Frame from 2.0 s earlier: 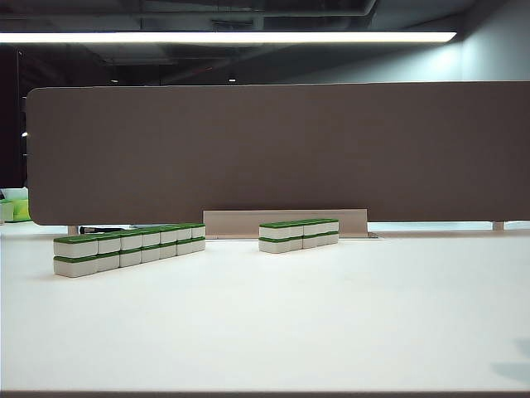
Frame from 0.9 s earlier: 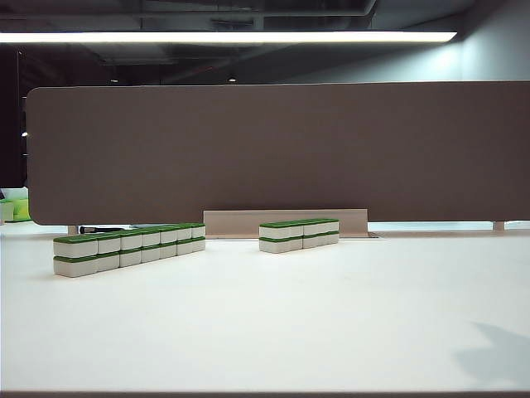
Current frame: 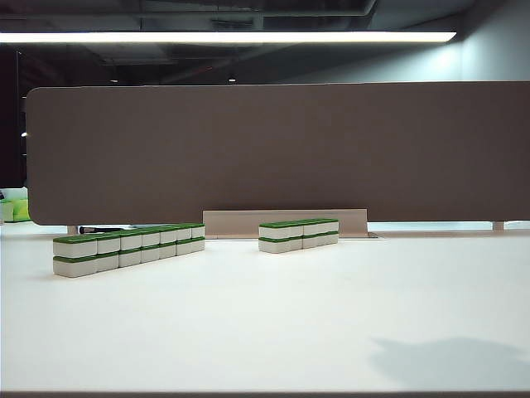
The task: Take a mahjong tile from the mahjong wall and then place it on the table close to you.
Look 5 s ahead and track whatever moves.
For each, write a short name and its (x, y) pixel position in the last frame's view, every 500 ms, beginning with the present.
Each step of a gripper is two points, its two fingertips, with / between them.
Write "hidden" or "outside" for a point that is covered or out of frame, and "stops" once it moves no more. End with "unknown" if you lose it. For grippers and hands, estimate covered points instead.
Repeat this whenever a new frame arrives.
robot's left gripper: outside outside (11, 92)/(11, 92) (40, 105)/(40, 105) (65, 103)/(65, 103) (81, 114)/(85, 113) (85, 157)/(108, 153) (75, 171)/(104, 170) (61, 213)/(93, 211) (61, 228)/(93, 226) (60, 249)/(93, 248)
robot's right gripper: outside (507, 18)/(507, 18) (474, 55)/(474, 55) (437, 82)/(437, 82) (427, 75)/(427, 75) (427, 74)/(427, 74) (425, 72)/(425, 72) (425, 72)/(425, 72) (425, 73)/(425, 73) (419, 72)/(419, 72) (420, 72)/(420, 72)

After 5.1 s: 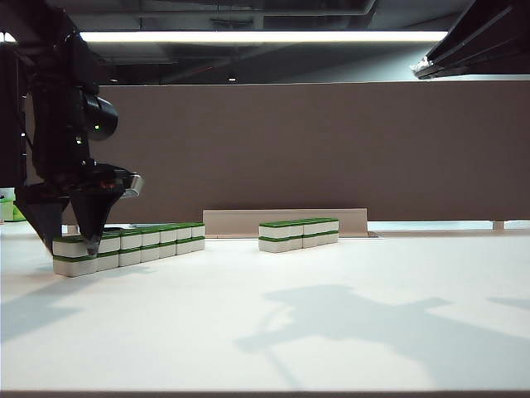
green and white mahjong tile: (75, 246) (75, 246) (73, 246) (68, 246) (67, 247) (63, 247) (50, 244) (79, 231) (148, 230) (234, 233) (303, 236)
green and white mahjong tile: (75, 266) (75, 266) (73, 266) (68, 265) (67, 266) (63, 266) (49, 264) (79, 250) (150, 251) (238, 255) (308, 259)
robot's left gripper: (60, 256)/(93, 255) (62, 265)/(94, 263) (62, 269)/(93, 269) (56, 269)/(84, 271) (58, 270)/(85, 272) (57, 271)/(77, 272) (38, 273)/(60, 273) (61, 256)/(85, 254) (145, 258)/(164, 258) (243, 257)/(252, 263) (320, 260)/(327, 269)
robot's right gripper: (420, 72)/(420, 72) (420, 72)/(420, 72) (420, 73)/(420, 73) (420, 73)/(420, 73) (420, 73)/(420, 73) (420, 73)/(420, 73) (420, 73)/(420, 73) (420, 73)/(420, 73) (423, 74)/(423, 74) (469, 84)/(469, 84) (481, 87)/(481, 87)

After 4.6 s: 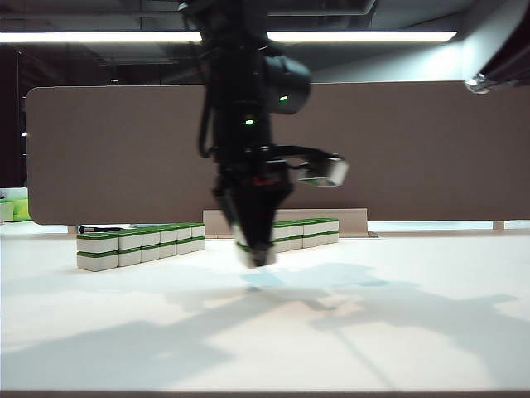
green and white mahjong tile: (251, 232) (314, 236) (336, 267) (337, 270) (338, 271) (345, 272) (349, 274) stops
green and white mahjong tile: (256, 255) (320, 260) (341, 294) (341, 298) (342, 299) (346, 300) (349, 303) stops
robot's left gripper: (257, 256)/(266, 263) (328, 260)/(336, 269) (340, 295)/(348, 305) (340, 299)/(348, 309) (342, 301)/(350, 311) (349, 305)/(358, 315) (347, 306)/(358, 316) (340, 306)/(354, 319) (297, 300)/(308, 322) (227, 266)/(240, 285) (125, 199)/(152, 208)
robot's right gripper: (476, 86)/(476, 86) (481, 87)/(481, 87) (494, 90)/(494, 90) stops

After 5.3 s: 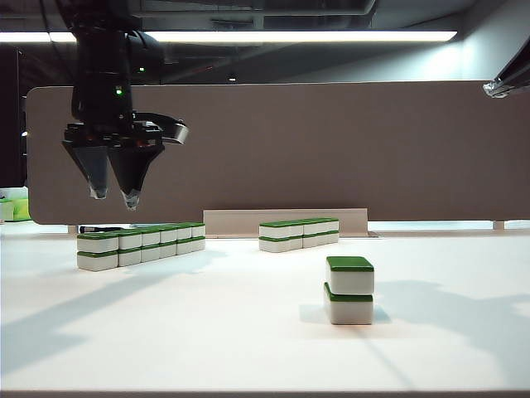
green and white mahjong tile: (98, 243) (98, 243) (98, 243) (98, 243) (98, 243) (98, 243) (98, 235) (148, 236) (224, 240) (261, 246) (268, 255)
green and white mahjong tile: (98, 261) (98, 261) (98, 261) (98, 261) (98, 261) (99, 261) (101, 253) (151, 255) (226, 263) (262, 272) (270, 282)
robot's left gripper: (104, 197)/(132, 206) (101, 205)/(131, 211) (97, 227)/(127, 233) (91, 248)/(118, 254) (91, 264)/(117, 269) (93, 266)/(110, 269) (88, 262)/(105, 262) (151, 262)/(165, 262) (232, 270)/(240, 274) (273, 276)/(279, 282) (289, 290)/(296, 295)
robot's right gripper: (493, 90)/(493, 90) (458, 83)/(458, 83) (409, 63)/(409, 63) (409, 66)/(409, 66) (409, 66)/(409, 66) (410, 69)/(410, 69) (410, 69)/(410, 69) (413, 76)/(413, 76) (416, 79)/(416, 79) (463, 81)/(463, 81) (478, 82)/(478, 82)

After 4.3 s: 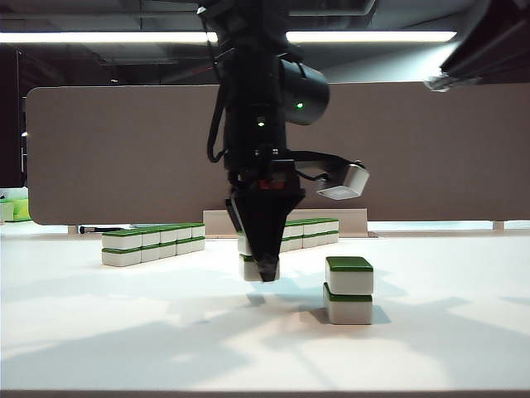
green and white mahjong tile: (258, 243) (265, 251) (273, 260) (277, 267) (282, 271) stops
green and white mahjong tile: (259, 268) (267, 278) (274, 288) (277, 296) (283, 301) (287, 303) stops
robot's left gripper: (262, 272)/(269, 278) (284, 281)/(290, 286) (292, 302)/(300, 308) (282, 307)/(288, 311) (294, 304)/(304, 311) (290, 304)/(305, 312) (281, 302)/(297, 312) (268, 295)/(285, 310) (274, 244)/(298, 249) (264, 181)/(275, 183) (183, 90)/(185, 89)
robot's right gripper: (435, 83)/(435, 83) (478, 82)/(478, 82) stops

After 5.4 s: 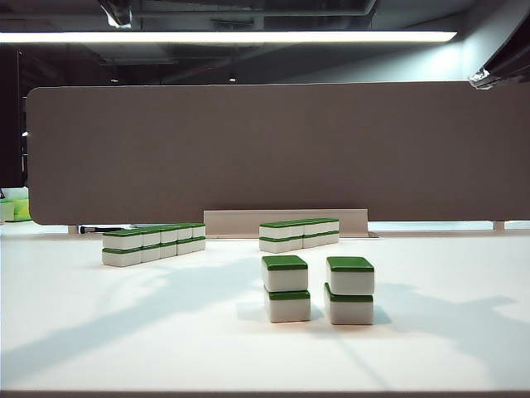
robot's left gripper: (120, 23)/(122, 23) (107, 17)/(108, 17) (128, 7)/(130, 7) outside outside outside outside outside stops
robot's right gripper: (478, 81)/(478, 81) (478, 82)/(478, 82) (477, 81)/(477, 81) (477, 81)/(477, 81) (477, 81)/(477, 81) (477, 81)/(477, 81) (477, 81)/(477, 81) (477, 81)/(477, 81) (477, 82)/(477, 82) (479, 83)/(479, 83) (507, 135)/(507, 135)

